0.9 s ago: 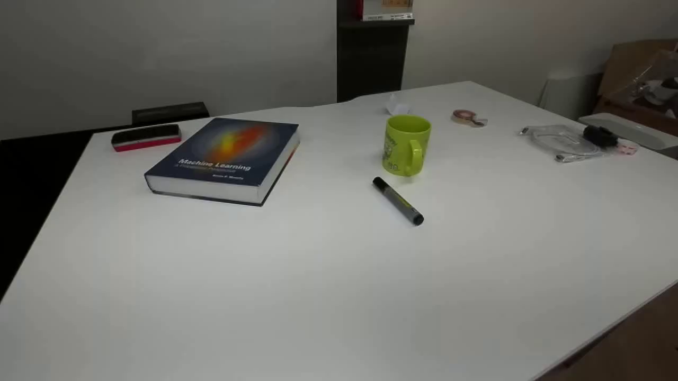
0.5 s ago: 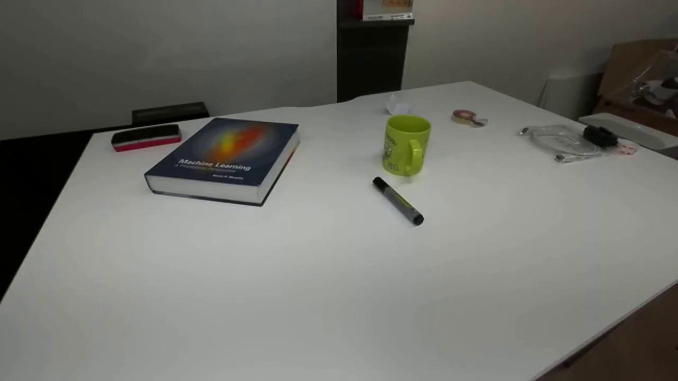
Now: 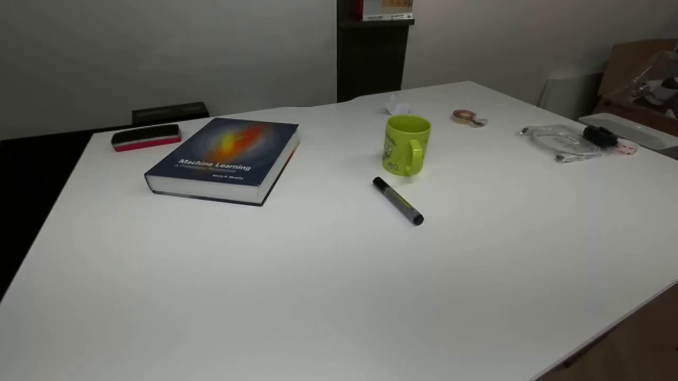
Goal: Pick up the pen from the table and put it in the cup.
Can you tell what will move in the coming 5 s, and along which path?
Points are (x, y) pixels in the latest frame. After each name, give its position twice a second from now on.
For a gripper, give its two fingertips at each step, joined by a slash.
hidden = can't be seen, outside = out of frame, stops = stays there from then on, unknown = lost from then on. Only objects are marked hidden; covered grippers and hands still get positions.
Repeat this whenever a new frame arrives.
black two-finger robot gripper: outside outside outside outside (436, 60)/(506, 55) (422, 100)/(482, 94) (402, 131)/(452, 122) (389, 141)/(437, 130) (387, 171)/(433, 158) (388, 197)/(428, 184) (402, 206)/(422, 199)

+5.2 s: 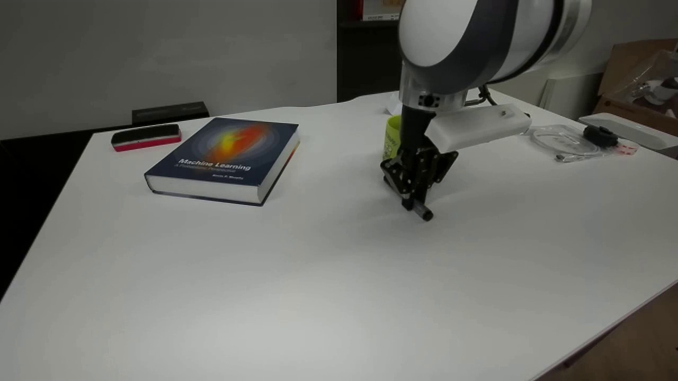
gray marker pen with black cap: (408, 197) (406, 194) (402, 134) (394, 68) (406, 52) (415, 67) (415, 77) (415, 87) (414, 96) (410, 115) (406, 134)
black two-finger robot gripper: (408, 208)/(418, 204) (405, 205)/(417, 201) (398, 142)/(415, 140) (388, 77)/(401, 76) (399, 57)/(412, 58) (408, 72)/(421, 73) (408, 82)/(421, 84) (408, 92)/(420, 95) (407, 102)/(420, 106) (402, 100)/(425, 109) (398, 99)/(430, 113)

